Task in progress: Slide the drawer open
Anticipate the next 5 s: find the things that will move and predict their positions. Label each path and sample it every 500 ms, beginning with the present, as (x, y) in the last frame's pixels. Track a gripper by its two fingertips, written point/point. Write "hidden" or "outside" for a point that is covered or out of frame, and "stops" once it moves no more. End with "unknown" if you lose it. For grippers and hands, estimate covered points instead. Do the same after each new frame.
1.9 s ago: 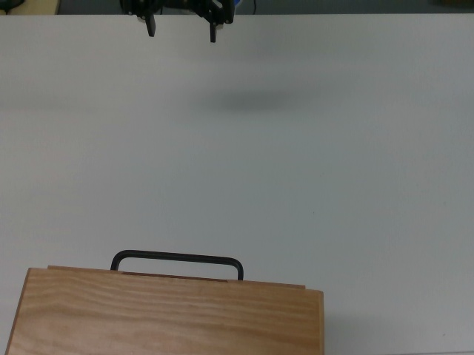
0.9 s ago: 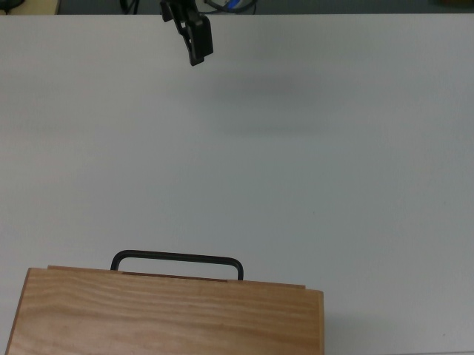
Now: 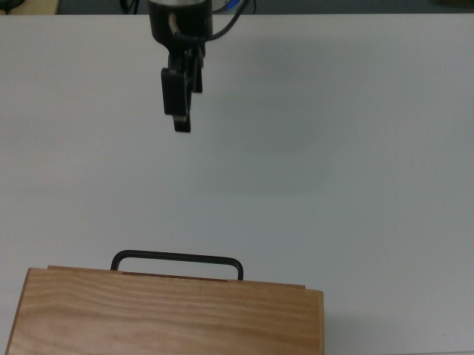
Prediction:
wooden drawer with black handle: (172, 315) (172, 315) (172, 315) (172, 315) (172, 315) (172, 312) (174, 302) (177, 289) (180, 274) (182, 260) (185, 242)
gripper: (199, 95)/(187, 131) (204, 182)/(191, 207) (201, 226)/(187, 244) (192, 250)/(180, 261) (180, 263)/(177, 267) (181, 261)/(179, 264) (183, 243)/(181, 246) (186, 217)/(184, 220) (189, 194)/(188, 197) (191, 178)/(190, 182) (191, 152)/(190, 157)

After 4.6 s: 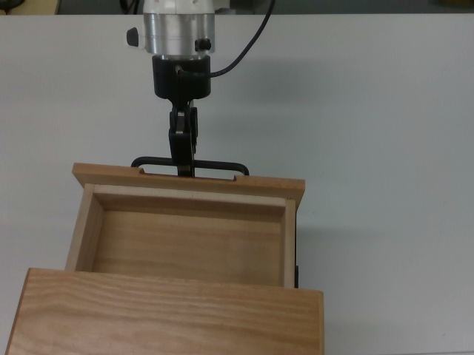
wooden drawer with black handle: (183, 258) (186, 239) (189, 218) (192, 200) stops
gripper: (191, 176)/(190, 180) (190, 147)/(190, 152) (191, 120)/(190, 126) (191, 95)/(192, 102) (189, 89)/(189, 94) (187, 55)/(189, 80) (180, 33)/(203, 69) (170, 36)/(213, 62) (162, 36)/(214, 49) stops

